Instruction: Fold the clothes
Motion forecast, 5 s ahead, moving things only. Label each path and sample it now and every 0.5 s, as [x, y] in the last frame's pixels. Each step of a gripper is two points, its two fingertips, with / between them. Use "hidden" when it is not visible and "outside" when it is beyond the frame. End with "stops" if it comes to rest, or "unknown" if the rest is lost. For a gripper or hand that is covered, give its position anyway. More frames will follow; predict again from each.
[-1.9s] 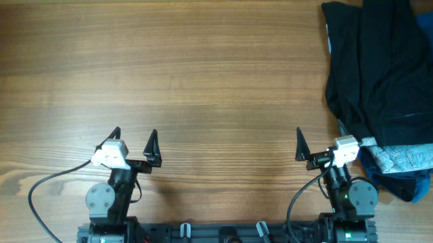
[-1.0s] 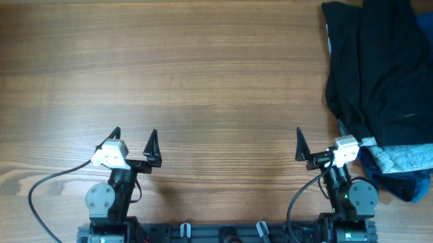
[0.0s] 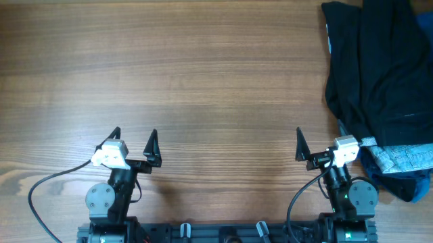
black shorts: [382, 74] [382, 74] [382, 74] [382, 74] [382, 74] [382, 74] [382, 74] [382, 74] [379, 73] [368, 67] [281, 77]
robot's left gripper: [118, 128]/[153, 130] [117, 126]/[152, 129] [114, 119]/[151, 123] [116, 86]/[153, 85] [144, 95]/[173, 91] [146, 95]/[174, 91] [146, 95]/[174, 91] [145, 91]/[174, 87] [147, 89]/[172, 86] [144, 70]/[168, 70] [101, 77]/[131, 76]
robot's right gripper: [300, 129]/[336, 121] [304, 125]/[342, 118] [310, 118]/[349, 112] [313, 88]/[352, 87] [316, 86]/[348, 98] [391, 105]/[410, 136] [386, 117]/[401, 144] [384, 124]/[393, 141] [380, 125]/[380, 125] [353, 68]/[353, 68] [208, 75]/[208, 75]

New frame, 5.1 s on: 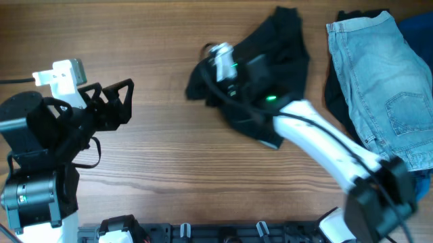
black shorts: [260, 80] [238, 92] [238, 92] [238, 92] [238, 92] [239, 92] [241, 92] [229, 97] [219, 106] [226, 123] [221, 108]
robot's left gripper: [99, 84]/[129, 81] [107, 90]/[135, 86] [135, 120]/[158, 115] [137, 122]/[159, 117] [139, 117]/[159, 115] [154, 122]/[169, 121] [165, 123]/[165, 123] [137, 54]/[138, 54] [109, 96]/[110, 96] [127, 105]/[127, 105] [139, 49]/[139, 49]
robot's right gripper: [190, 90]/[193, 89] [215, 99]/[247, 96] [252, 127]/[284, 132] [256, 140]/[286, 145] [260, 137]/[285, 142] [260, 136]/[284, 140] [272, 136]/[272, 136] [306, 65]/[306, 65] [359, 69]/[359, 69] [342, 95]/[342, 95] [296, 28]/[297, 28]

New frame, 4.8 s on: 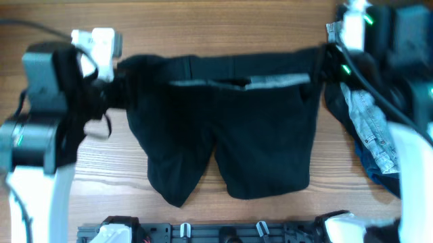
black shorts: [225, 120] [215, 89] [212, 85] [212, 84] [212, 84] [212, 84] [212, 84] [211, 83] [210, 82] [208, 82] [205, 81]
robot's left gripper: [134, 71]/[135, 71] [144, 23]/[147, 23] [125, 33]/[159, 32] [129, 64]/[163, 61] [118, 63]/[152, 58] [119, 75]/[153, 70] [131, 130]/[155, 115] [163, 142]/[163, 142] [148, 133]/[148, 133] [112, 112]/[118, 105] [86, 72]/[108, 53]
robot's right gripper: [315, 52]/[315, 52] [278, 12]/[284, 12] [278, 23]/[313, 25] [270, 81]/[299, 85] [272, 117]/[295, 121] [275, 121]/[298, 126] [280, 90]/[309, 95] [281, 87]/[308, 91] [281, 87]/[308, 90] [276, 54]/[302, 57] [265, 41]/[286, 42]

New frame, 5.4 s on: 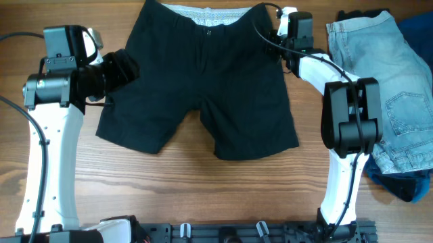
black shorts: [204, 81] [214, 85] [224, 89] [233, 93] [234, 93] [234, 93] [232, 93] [221, 91] [218, 92] [218, 93] [221, 101]
robot's left gripper: [112, 78]/[137, 64] [112, 78]/[136, 65] [113, 77]/[135, 65] [132, 79]/[155, 69] [129, 115]/[155, 104] [124, 109]/[146, 104] [142, 107]/[142, 107] [110, 58]/[111, 57] [117, 71]/[141, 57] [158, 83]/[186, 73] [168, 89]/[197, 83]
robot's right gripper: [261, 35]/[274, 35] [255, 41]/[271, 41] [273, 50]/[273, 50] [312, 70]/[322, 75] [306, 52]/[336, 63] [304, 52]/[335, 62] [305, 52]/[335, 62] [303, 52]/[332, 61] [299, 38]/[327, 46] [295, 56]/[307, 58] [321, 86]/[321, 86]

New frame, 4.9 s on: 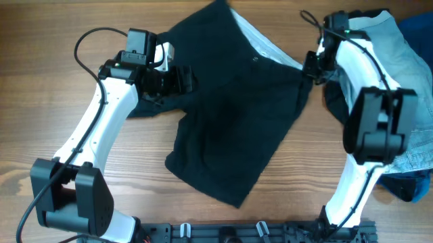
black shorts: [220, 99] [224, 106] [224, 106] [224, 106] [221, 104] [214, 100] [204, 97] stops
robot's left gripper: [169, 89]/[198, 83] [160, 99]/[191, 92] [145, 116]/[174, 104] [153, 108]/[153, 108] [141, 94]/[141, 94] [129, 67]/[129, 67] [98, 46]/[127, 33] [119, 90]/[158, 76] [157, 163]/[189, 144] [167, 208]/[188, 185] [169, 189]/[181, 166]
robot's right gripper: [311, 77]/[312, 77] [314, 88]/[345, 99] [315, 56]/[349, 67] [316, 55]/[347, 64] [316, 54]/[347, 63] [316, 52]/[347, 61] [314, 51]/[348, 61] [317, 77]/[352, 90] [300, 98]/[329, 113] [302, 104]/[324, 121] [298, 100]/[311, 122]

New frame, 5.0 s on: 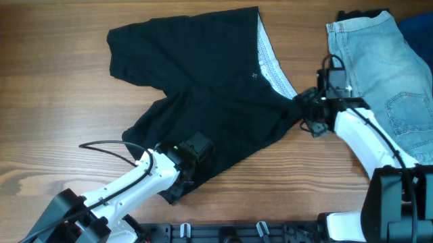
black shorts: [204, 97] [204, 97] [204, 97] [203, 97] [201, 96] [201, 96] [201, 95] [201, 95] [211, 96] [221, 98] [229, 99]
robot's left gripper: [169, 189]/[181, 166] [168, 194]/[179, 173] [165, 199]/[176, 179] [173, 193]/[173, 193] [174, 196]/[180, 162] [172, 215]/[178, 182] [172, 210]/[177, 178] [177, 185]/[177, 185] [164, 173]/[164, 173] [164, 157]/[164, 157] [150, 111]/[150, 111]
robot's right gripper: [298, 100]/[311, 122] [287, 108]/[303, 128] [287, 114]/[305, 133] [295, 120]/[295, 120] [288, 110]/[294, 114] [288, 110]/[293, 114] [288, 111]/[293, 115] [289, 113]/[293, 115] [291, 115]/[291, 116] [317, 125]/[317, 125] [322, 108]/[323, 108]

